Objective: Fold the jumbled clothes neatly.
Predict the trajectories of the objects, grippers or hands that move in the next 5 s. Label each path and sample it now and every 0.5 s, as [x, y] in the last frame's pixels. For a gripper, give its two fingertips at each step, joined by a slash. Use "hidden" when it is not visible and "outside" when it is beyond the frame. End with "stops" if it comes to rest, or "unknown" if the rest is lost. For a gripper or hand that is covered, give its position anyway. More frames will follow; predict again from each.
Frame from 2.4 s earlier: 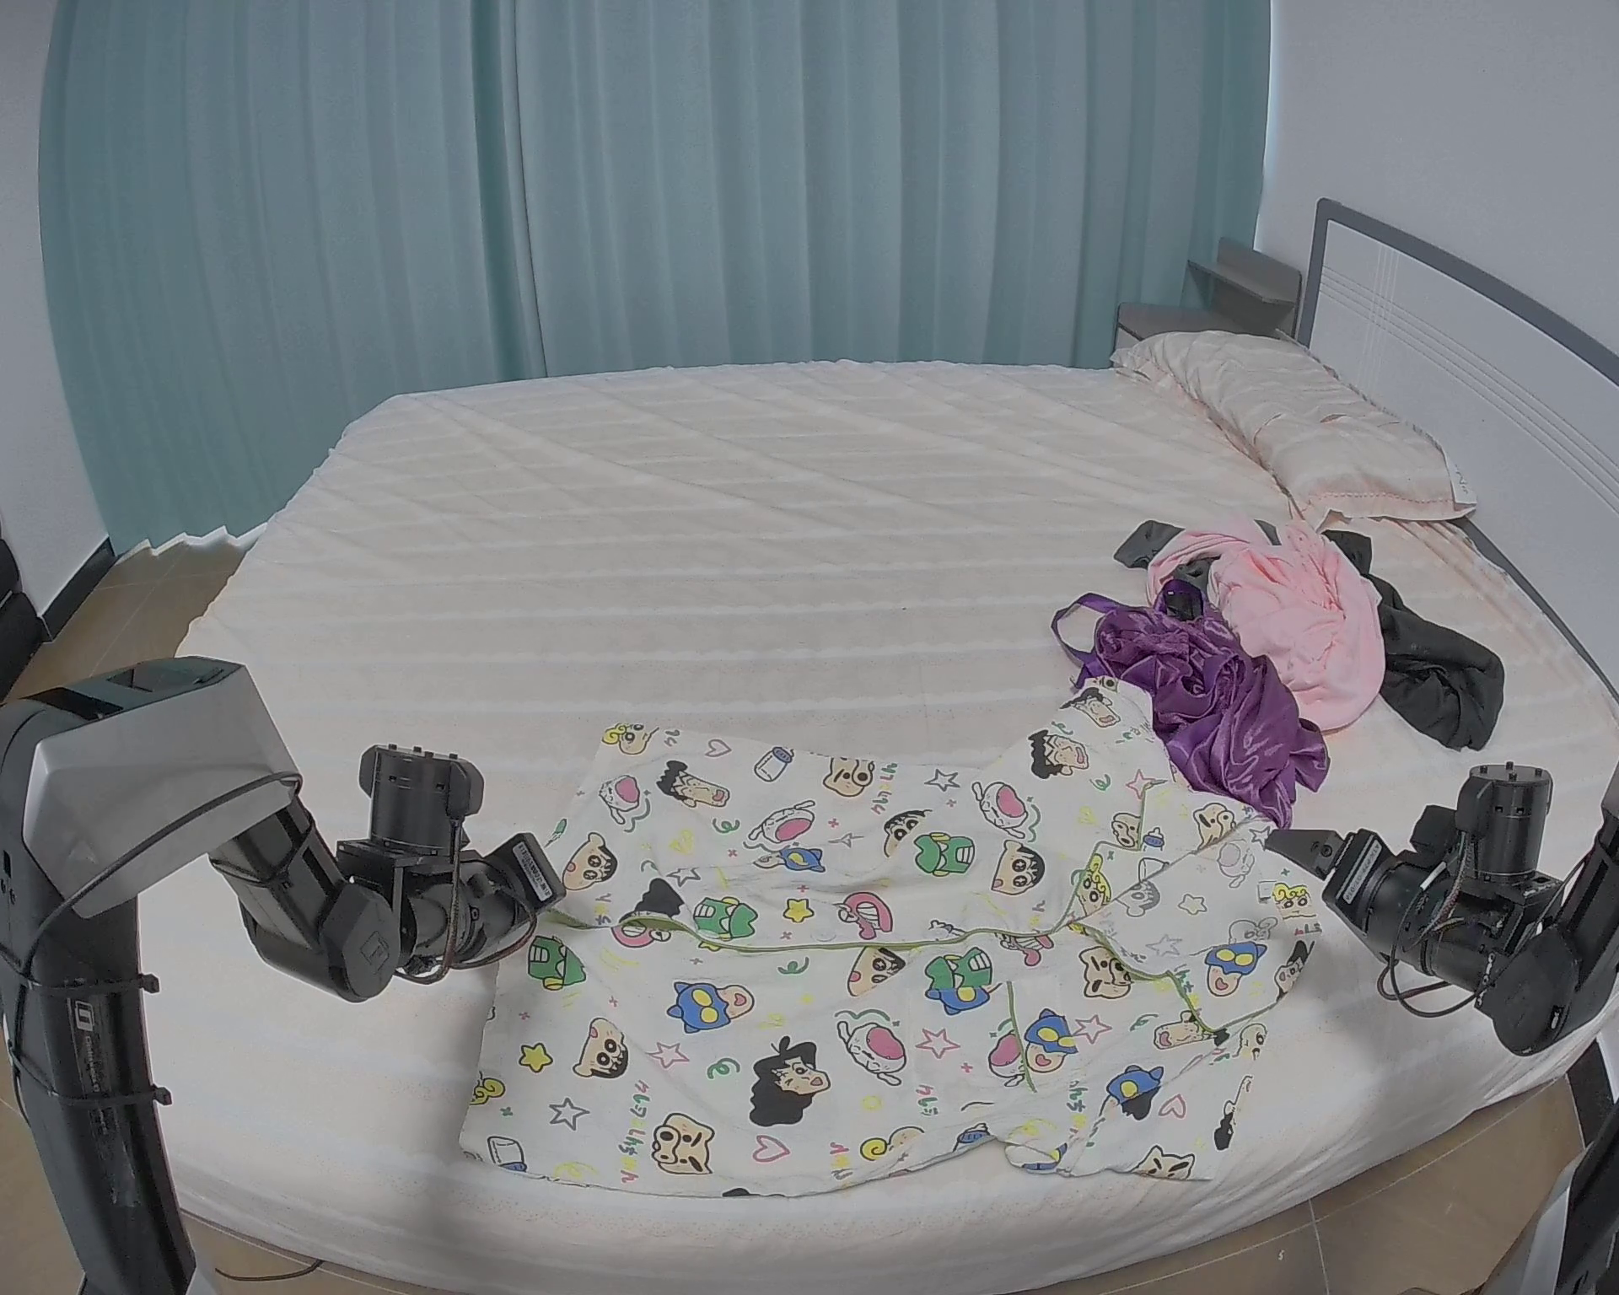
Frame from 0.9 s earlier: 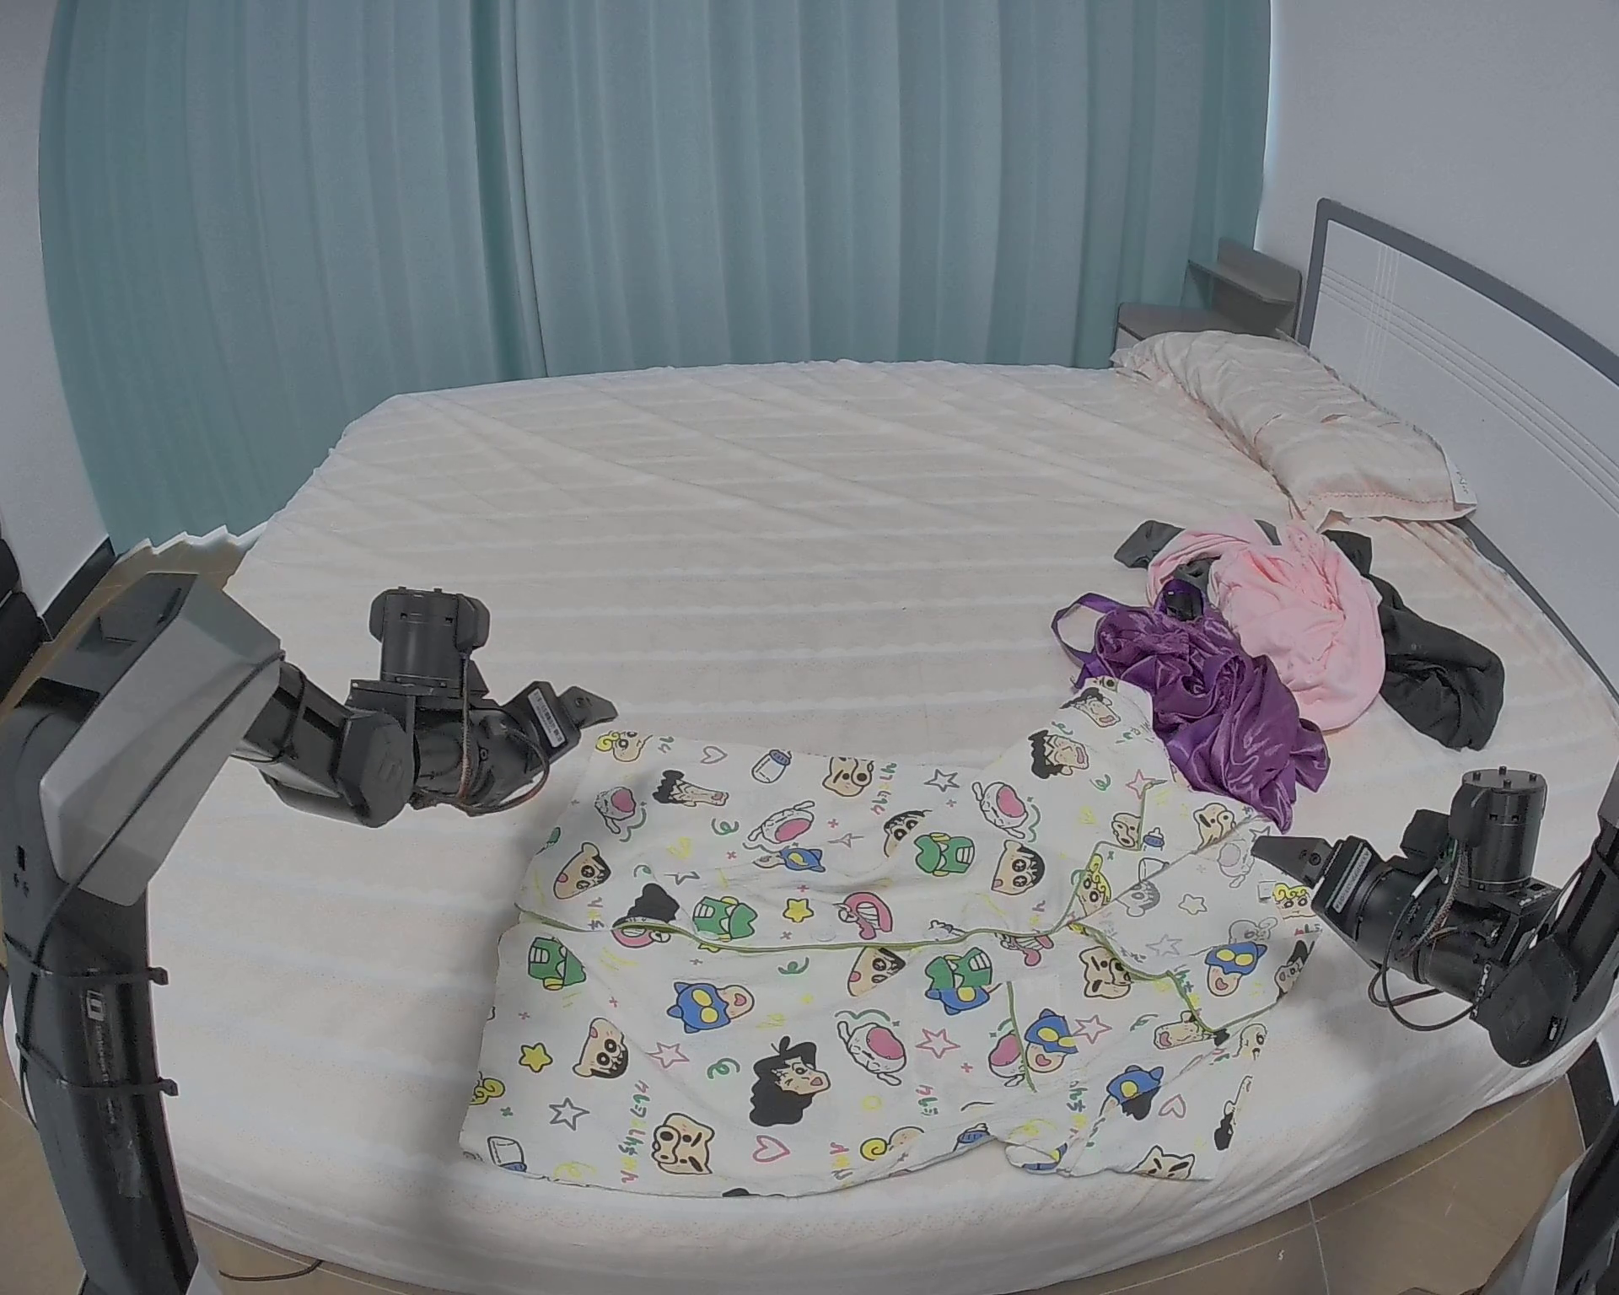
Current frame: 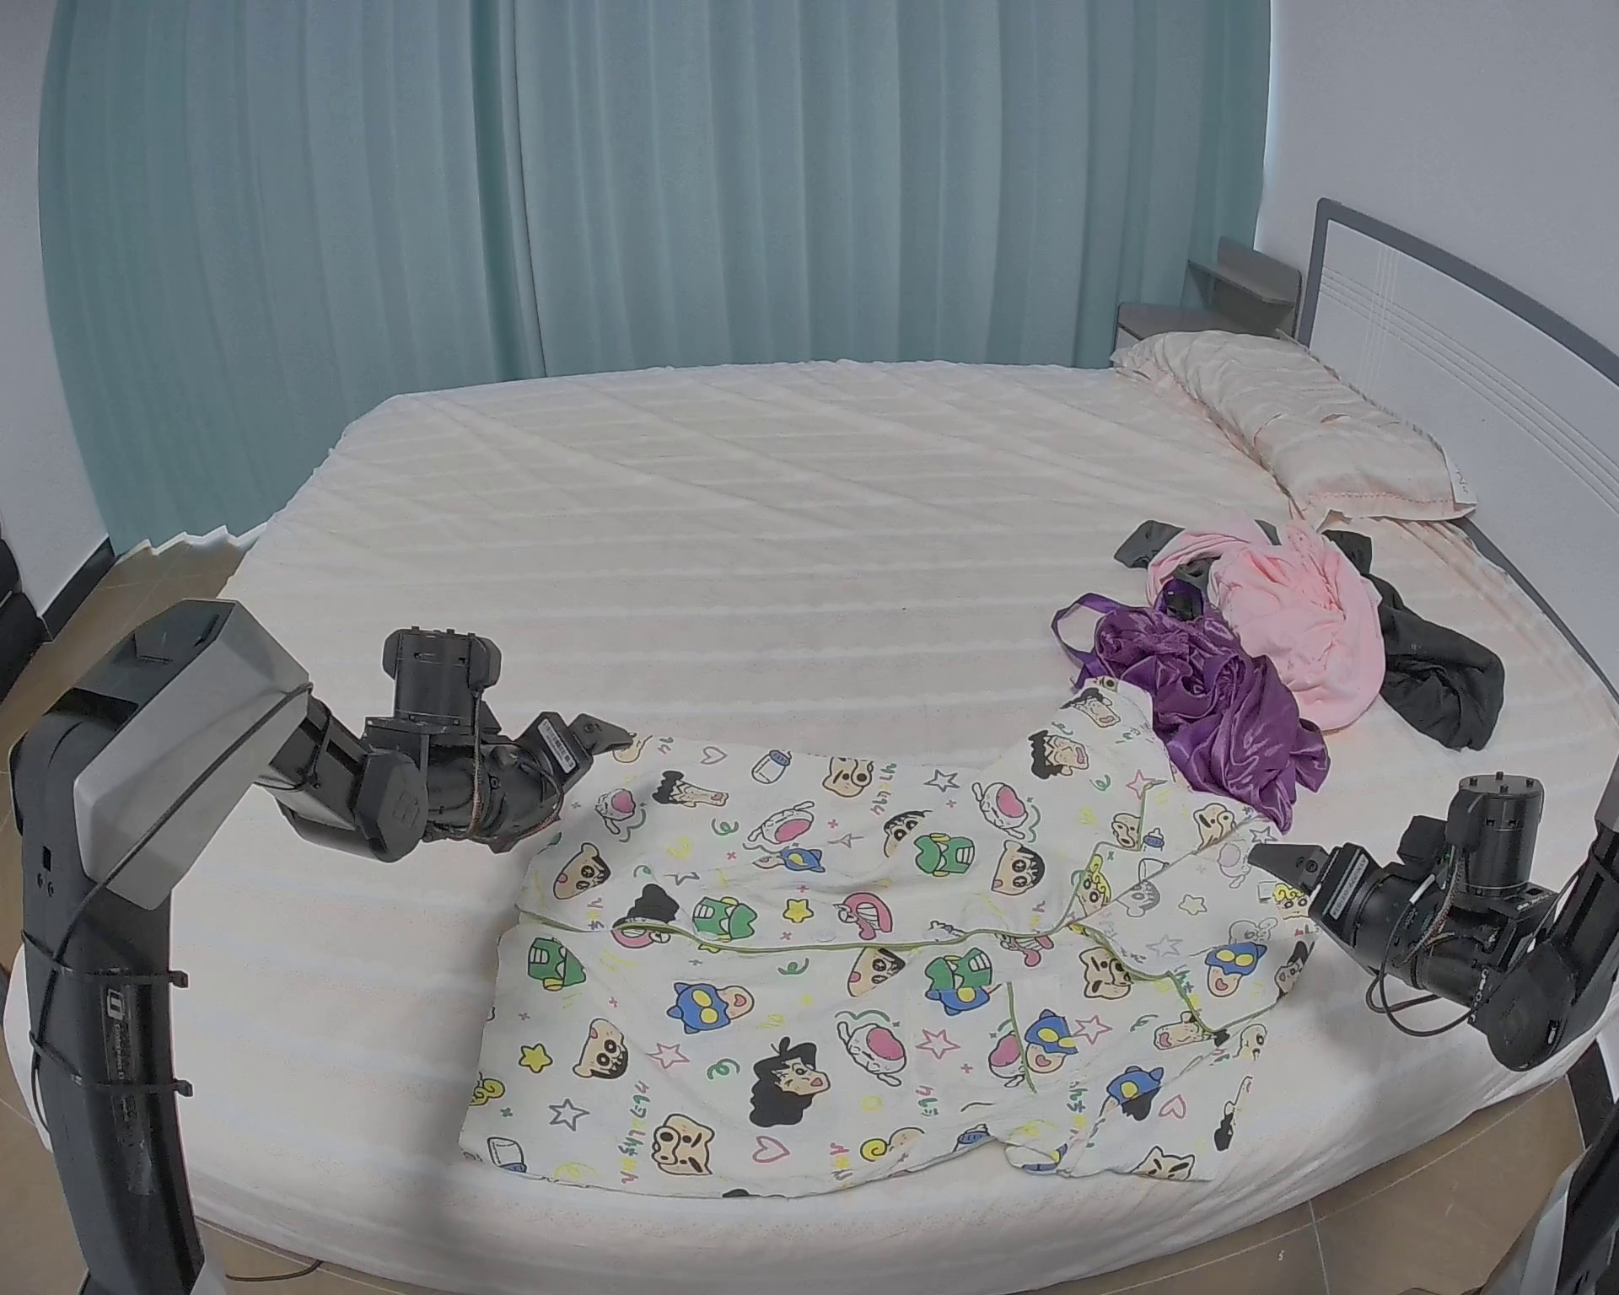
white cartoon-print pajama shirt: [898, 954] [901, 984] [903, 1014] [903, 1014] [903, 1014] [901, 1010] [896, 1004] stops
robot's left gripper: [555, 815]/[626, 744] [543, 811]/[611, 738] [557, 792]/[622, 722] [572, 799]/[641, 737] [577, 804]/[637, 758] [594, 785]/[599, 782] [560, 761]/[564, 758] [526, 751]/[530, 748] [518, 750]/[522, 747] [467, 777]/[528, 709] [452, 849]/[510, 766]
robot's right gripper: [1257, 852]/[1317, 910] [1255, 855]/[1316, 912] [1247, 861]/[1308, 917] [1240, 868]/[1302, 923] [1234, 876]/[1297, 930] [1234, 877]/[1297, 931] [1234, 877]/[1297, 931] [1234, 876]/[1298, 931] stops

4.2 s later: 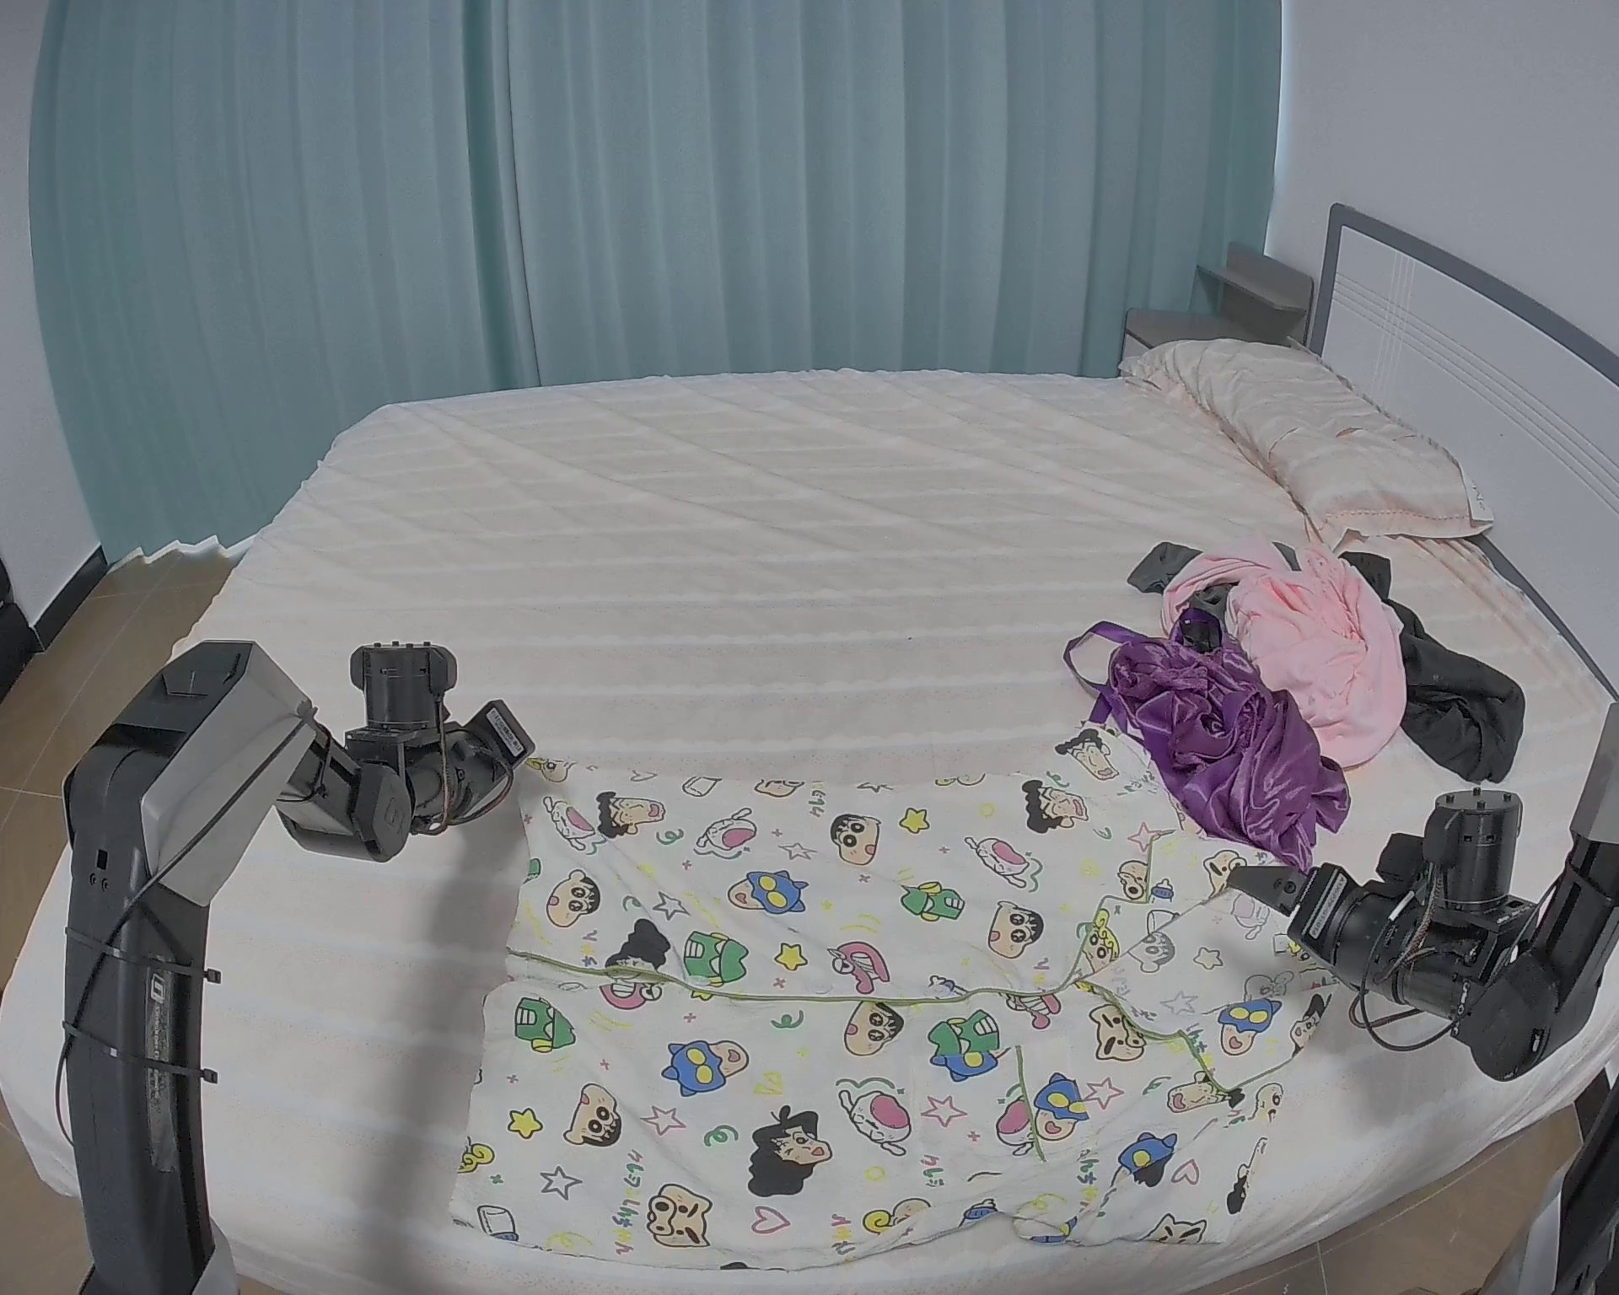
white cartoon-print pajama shirt: [885, 999] [885, 999] [885, 991] [881, 952] [878, 921] [878, 921] [878, 920] [878, 918] [878, 913] [881, 905] [885, 897]
robot's left gripper: [510, 754]/[522, 744] [458, 789]/[516, 715] [451, 900]/[512, 815] [448, 1054]/[520, 971] [449, 1118]/[543, 1064] [453, 1139]/[552, 1092] [494, 1122]/[500, 1119] [491, 1121]/[497, 1118] [491, 1114]/[497, 1111] [489, 1060]/[495, 1056] [493, 1049]/[499, 1045]
robot's right gripper: [1235, 875]/[1298, 929] [1237, 871]/[1300, 926] [1245, 861]/[1307, 916] [1252, 857]/[1313, 913] [1253, 857]/[1314, 912] [1244, 887]/[1308, 938] [1204, 1031]/[1288, 1040] [1176, 1060]/[1246, 1068] [1217, 1023]/[1221, 1024] [1223, 905]/[1226, 907] [1192, 862]/[1234, 908]

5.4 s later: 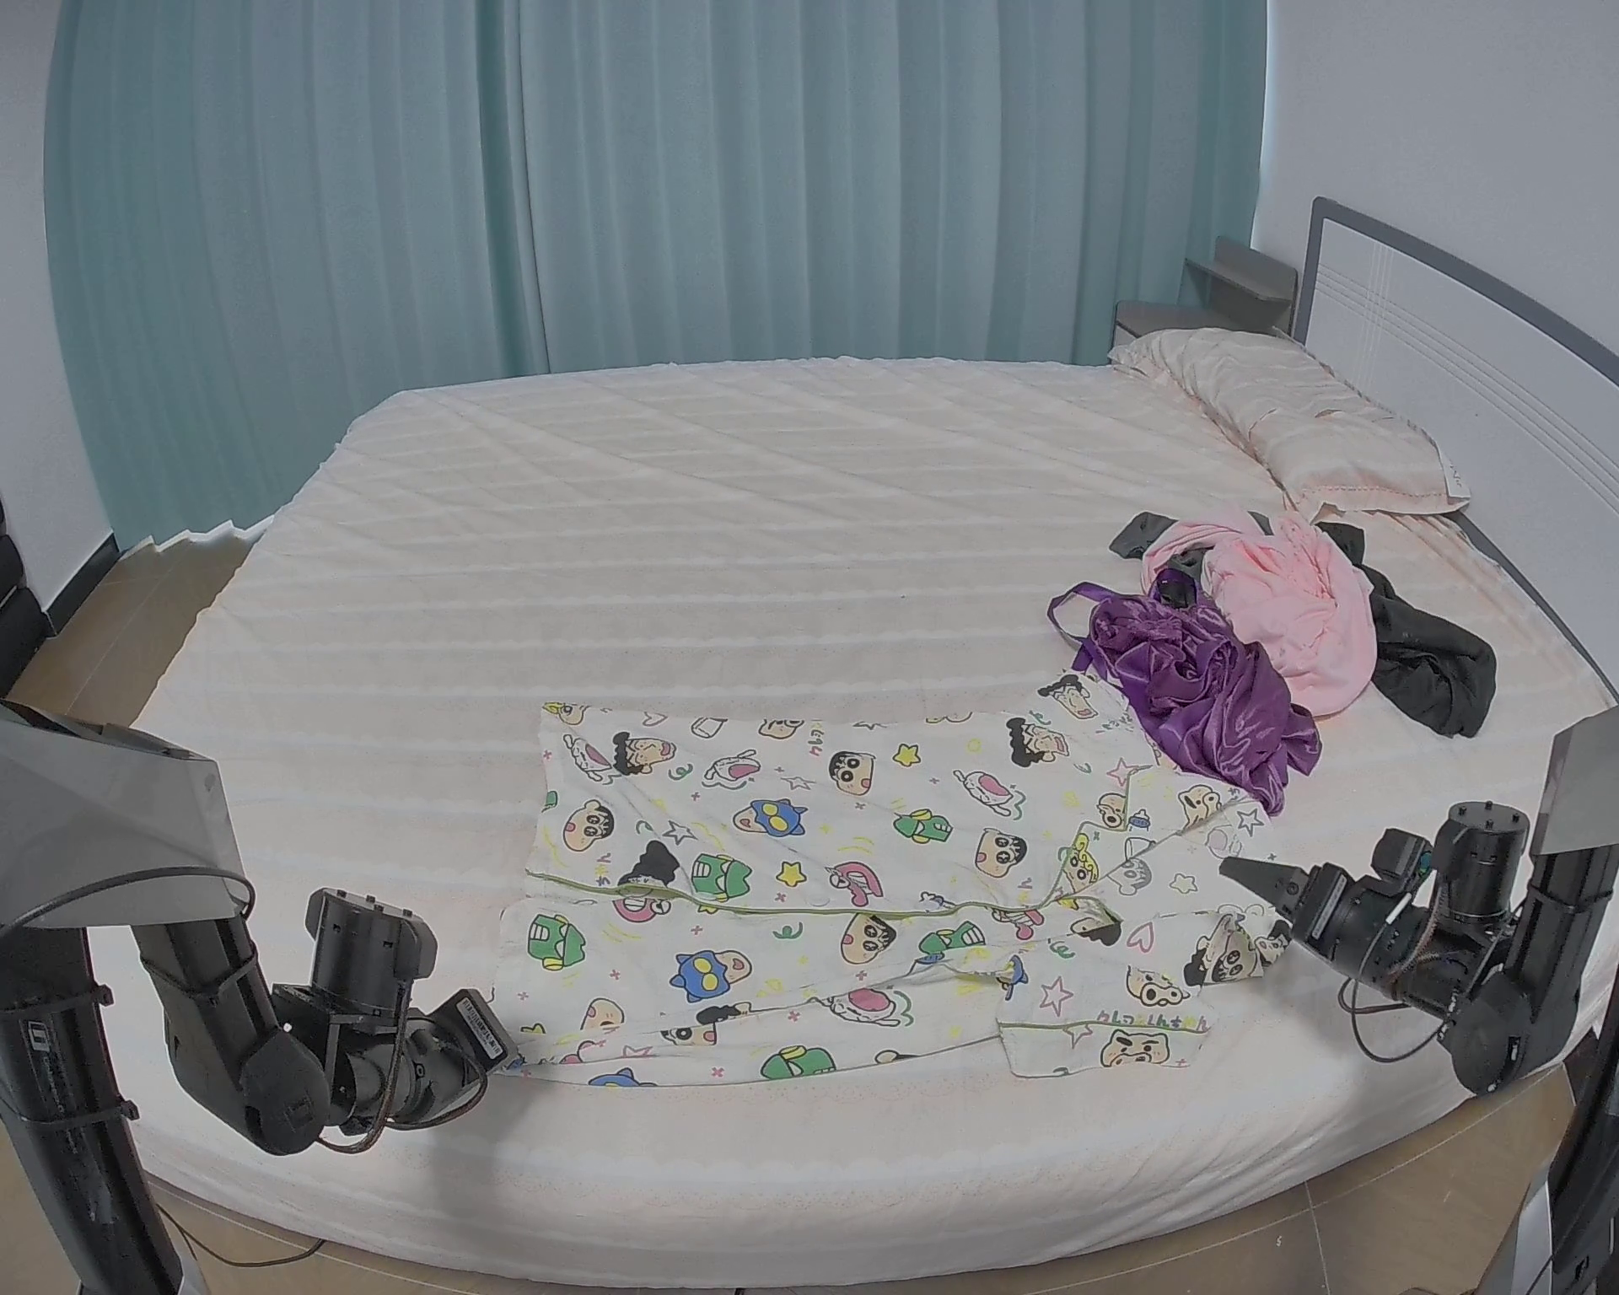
white cartoon-print pajama shirt: [888, 890] [888, 890] [888, 890] [888, 890] [888, 892] [887, 896] [880, 911] [875, 925] [876, 935] [877, 945] [876, 949]
robot's left gripper: [494, 1053]/[499, 1049] [495, 1054]/[500, 1050] [497, 1053]/[502, 1049] [495, 1051]/[501, 1047] [495, 1049]/[501, 1045] [488, 1057]/[493, 1053] [486, 1108]/[493, 1106] [471, 1151]/[478, 1149] [480, 1170]/[488, 1168] [479, 1219]/[487, 1219] [478, 1220]/[497, 1220]
robot's right gripper: [1226, 863]/[1279, 905] [1194, 1007]/[1255, 1000] [1155, 1079]/[1219, 1058] [1138, 1054]/[1203, 1029] [1158, 1045]/[1173, 1040] [1194, 1057]/[1198, 1056] [1230, 1105]/[1234, 1104] [1246, 1160]/[1251, 1158] [1257, 1177]/[1262, 1175] [1267, 1206]/[1273, 1203] [1244, 1235]/[1287, 1216]

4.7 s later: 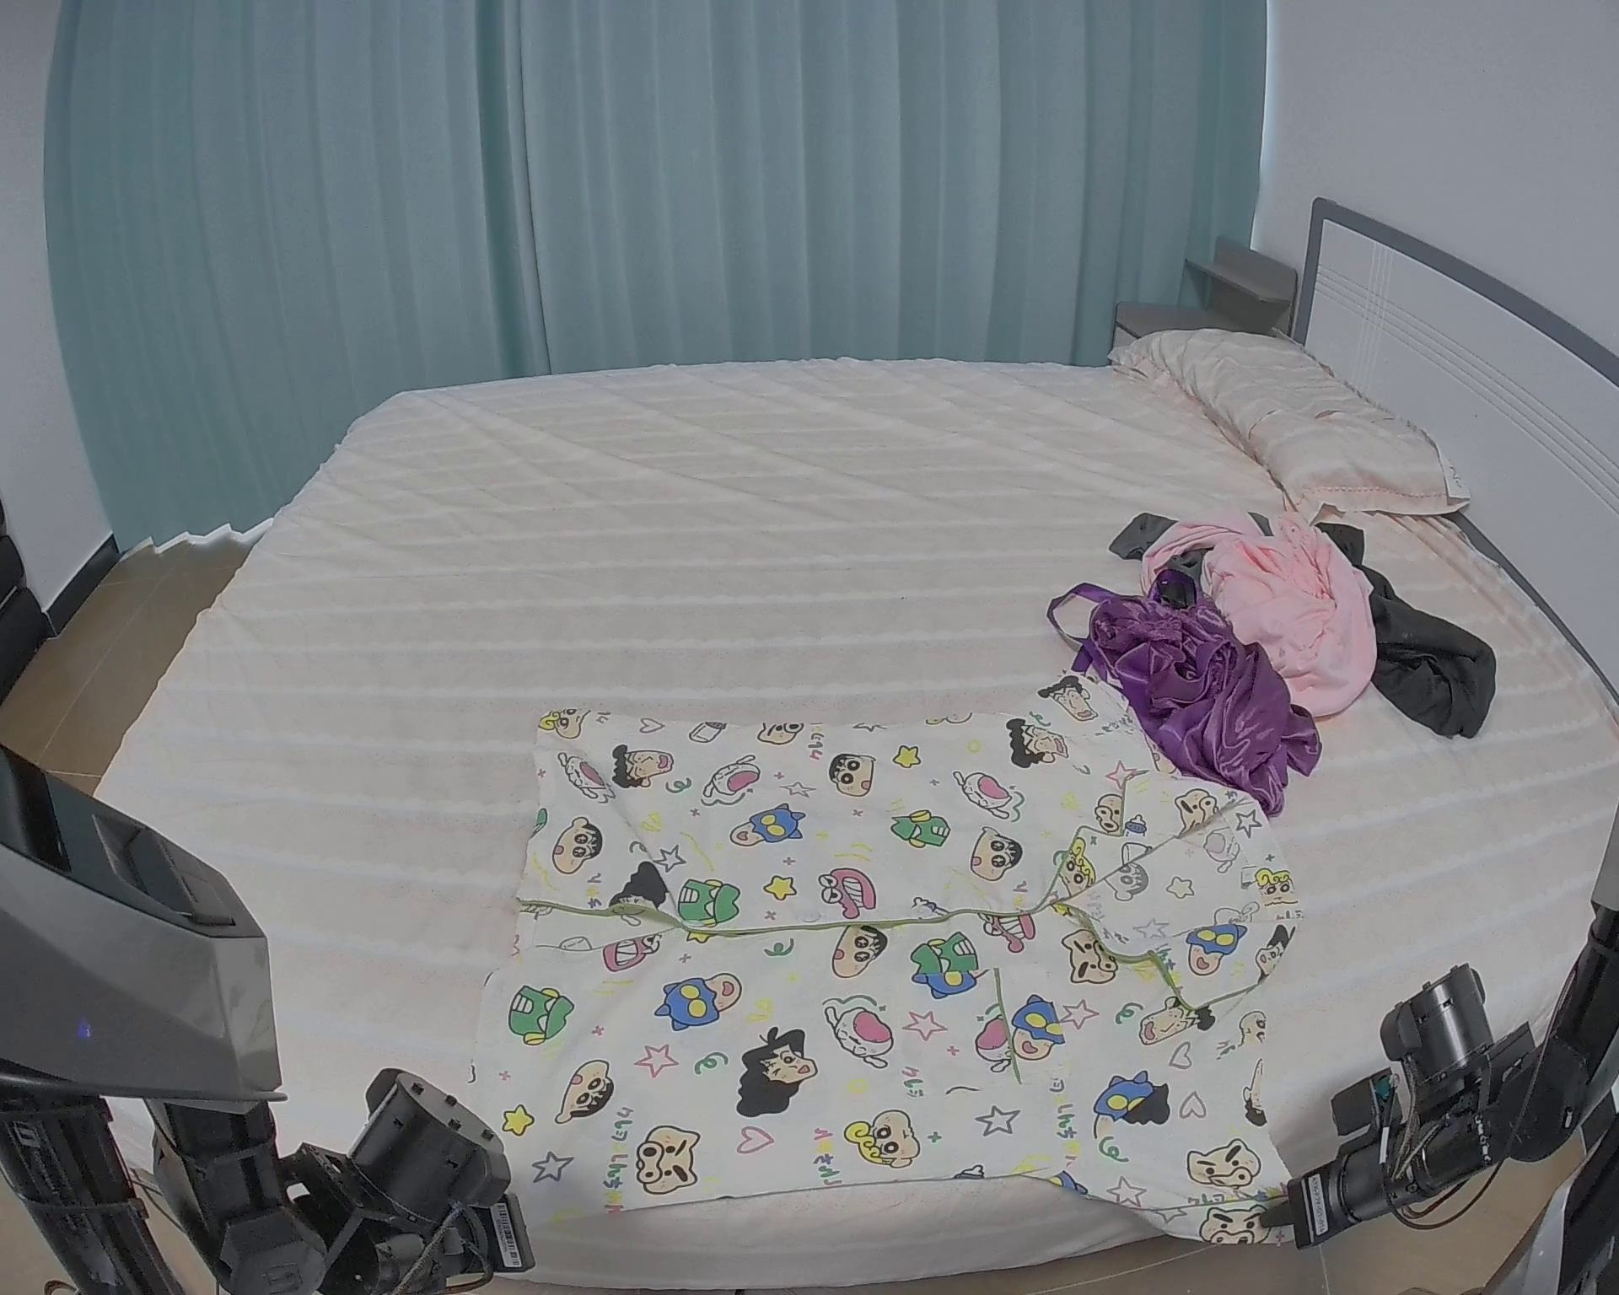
white cartoon-print pajama shirt: [878, 948] [876, 950] [873, 951] [875, 979] [879, 1023] [880, 1032] [880, 1032] [882, 1045] [884, 1071] [887, 1082] [888, 1084]
robot's left gripper: [482, 1222]/[489, 1222] [432, 1208]/[535, 1202] [382, 1108]/[499, 1082] [399, 1049]/[505, 1002] [410, 1055]/[510, 998] [419, 1067]/[511, 998] [421, 1064]/[509, 987] [420, 1070]/[507, 994] [416, 1083]/[503, 1009] stops
robot's right gripper: [1266, 1216]/[1271, 1214] [1218, 1241]/[1310, 1202] [1216, 1119]/[1306, 1109] [1166, 929]/[1248, 973] [1150, 788]/[1224, 855] [1139, 742]/[1211, 806] [1116, 727]/[1188, 788] [1112, 721]/[1183, 781] [1095, 741]/[1170, 788] [1120, 804]/[1138, 812] [1151, 865]/[1156, 866]

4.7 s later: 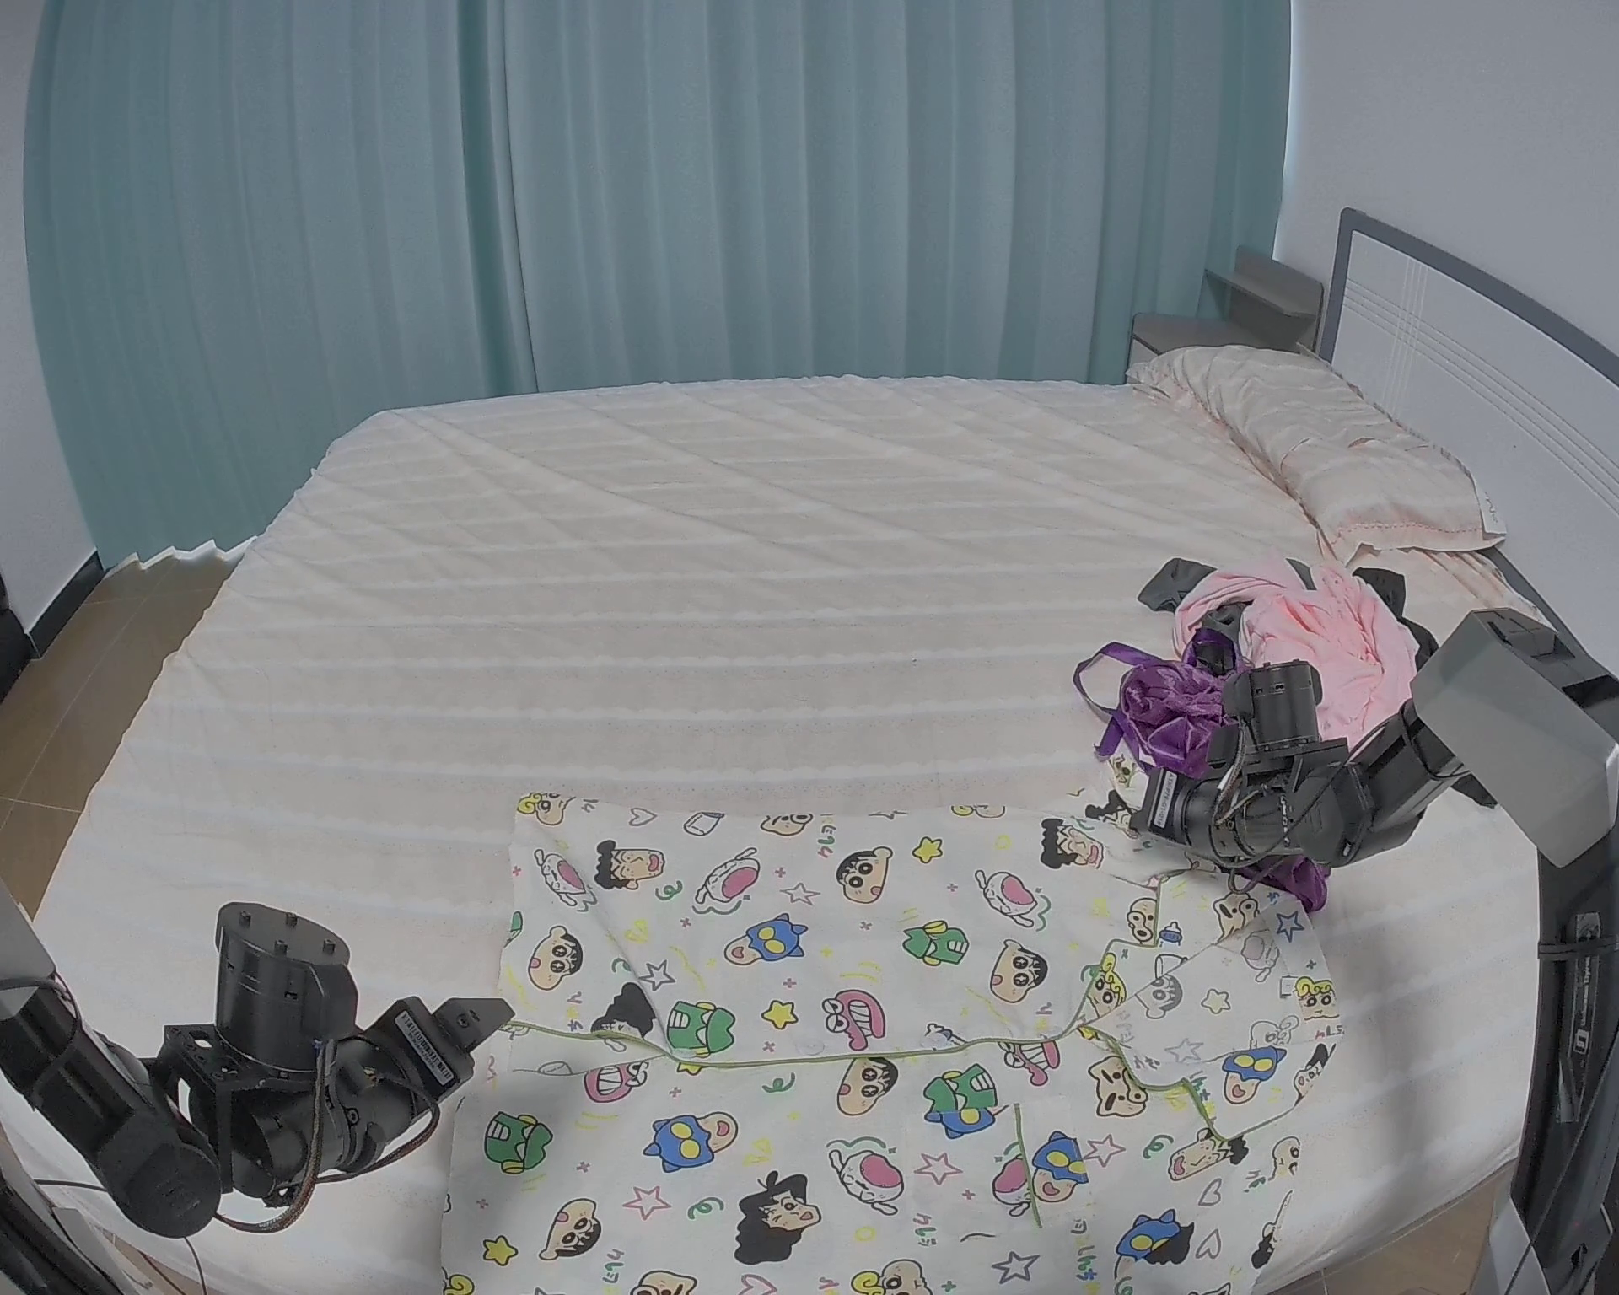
robot's right gripper: [1134, 821]/[1139, 823] [1140, 886]/[1180, 896] [1139, 831]/[1223, 869] [1137, 760]/[1215, 812] [1123, 765]/[1188, 841] [1126, 768]/[1180, 853] [1146, 814]/[1148, 819] [1149, 751]/[1152, 756] [1141, 709]/[1144, 713] [1127, 720]/[1193, 783] [1080, 766]/[1156, 813]

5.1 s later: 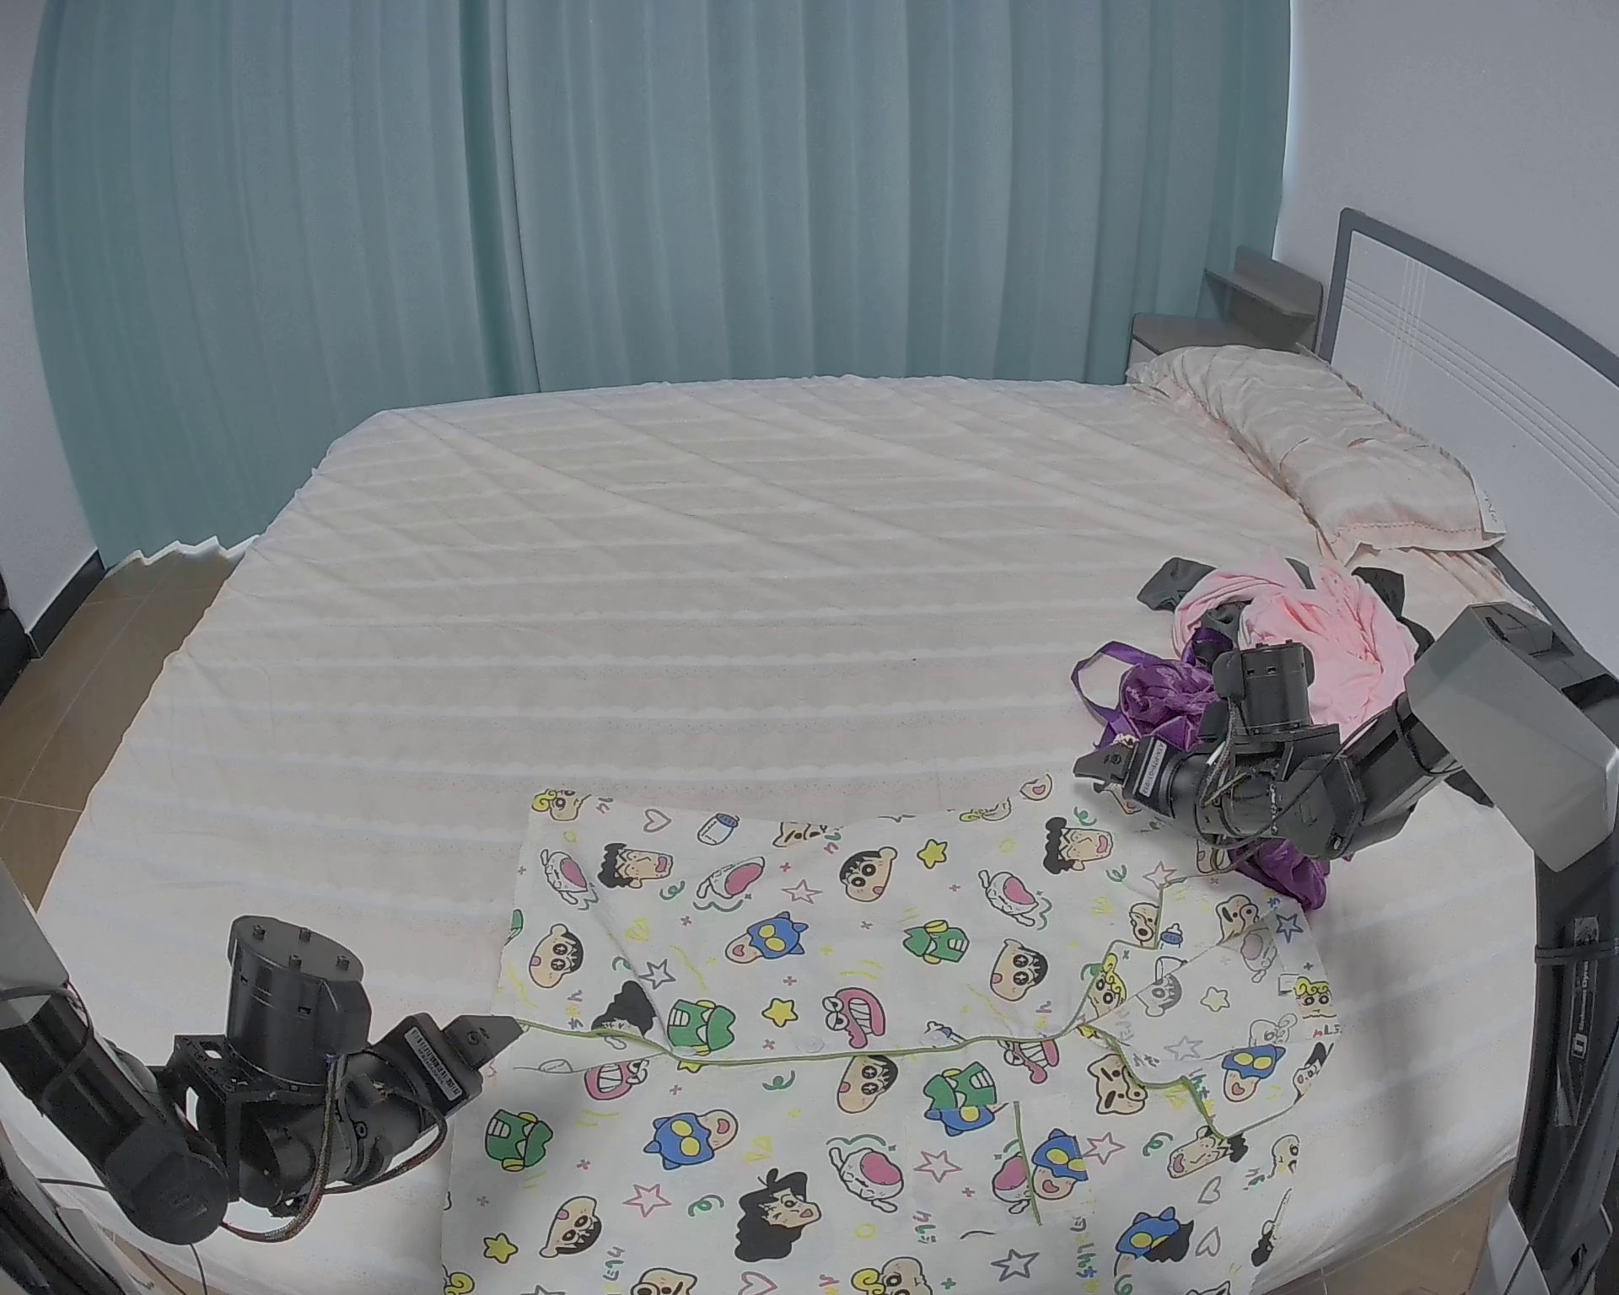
robot's right gripper: [1082, 768]/[1159, 811] [1103, 781]/[1152, 800] [1153, 829]/[1158, 831] [1165, 878]/[1177, 880] [1143, 804]/[1233, 828] [1043, 758]/[1133, 797] [998, 833]/[1088, 871] [1012, 867]/[1104, 903] [1025, 813]/[1117, 854] [1019, 785]/[1112, 826] [1036, 786]/[1127, 822]

